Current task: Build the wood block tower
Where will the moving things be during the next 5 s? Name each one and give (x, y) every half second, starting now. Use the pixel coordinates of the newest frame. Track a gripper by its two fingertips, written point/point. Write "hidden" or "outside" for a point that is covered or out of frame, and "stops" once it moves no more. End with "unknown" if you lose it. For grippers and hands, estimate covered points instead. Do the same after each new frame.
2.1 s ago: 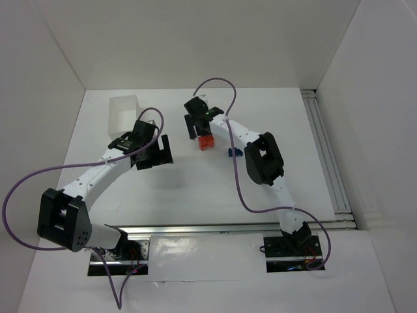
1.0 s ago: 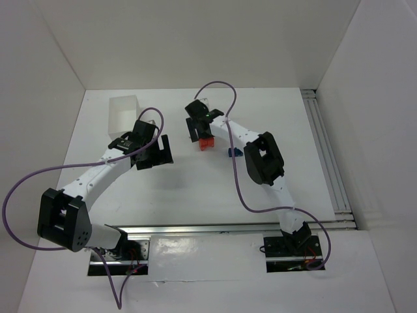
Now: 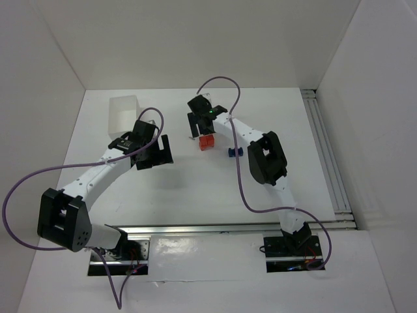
robot's right gripper: (200, 134)/(218, 129) (201, 132)/(220, 128) (202, 135)/(221, 130) (202, 136)/(221, 132) (195, 110)/(216, 107) (229, 145)/(250, 143) (231, 153)/(250, 151) (229, 149)/(249, 148) (229, 149)/(246, 149) (231, 144)/(244, 144) (232, 145)/(245, 145)

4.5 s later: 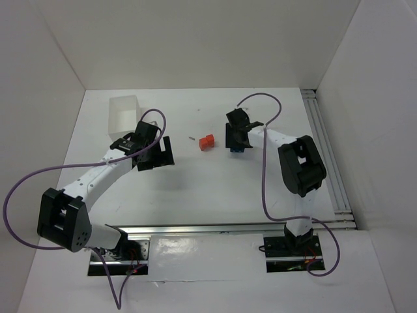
robot's right gripper: (231, 145)/(245, 145) (231, 144)/(245, 143) (232, 150)/(245, 150) (225, 147)/(244, 146) (215, 148)/(215, 148) (208, 148)/(208, 148) (206, 147)/(206, 147) (205, 147)/(205, 147) (205, 148)/(205, 148) (205, 148)/(205, 148) (218, 129)/(220, 129)

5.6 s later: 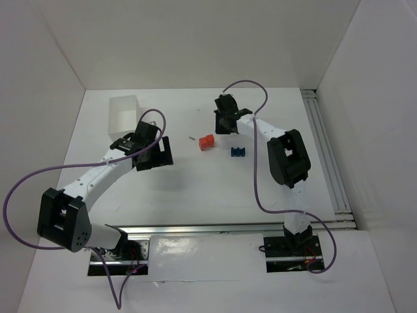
robot's right gripper: (218, 132)/(219, 132) (214, 134)/(215, 134) (212, 133)/(214, 133) (222, 119)/(243, 121) (230, 145)/(250, 146) (231, 151)/(249, 151) (233, 152)/(246, 152) (220, 131)/(234, 129) (199, 128)/(213, 124) (199, 134)/(213, 129) (200, 136)/(213, 132)

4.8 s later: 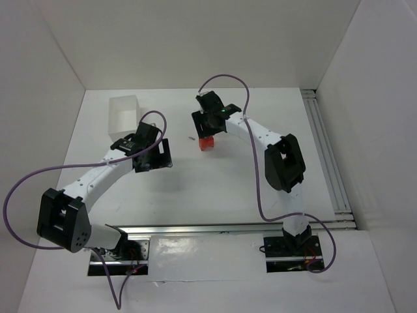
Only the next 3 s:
robot's right gripper: (200, 136)/(213, 131) (200, 139)/(212, 134) (199, 140)/(212, 135) (199, 140)/(212, 136) (197, 142)/(215, 136) (206, 122)/(227, 117) (255, 159)/(278, 165)

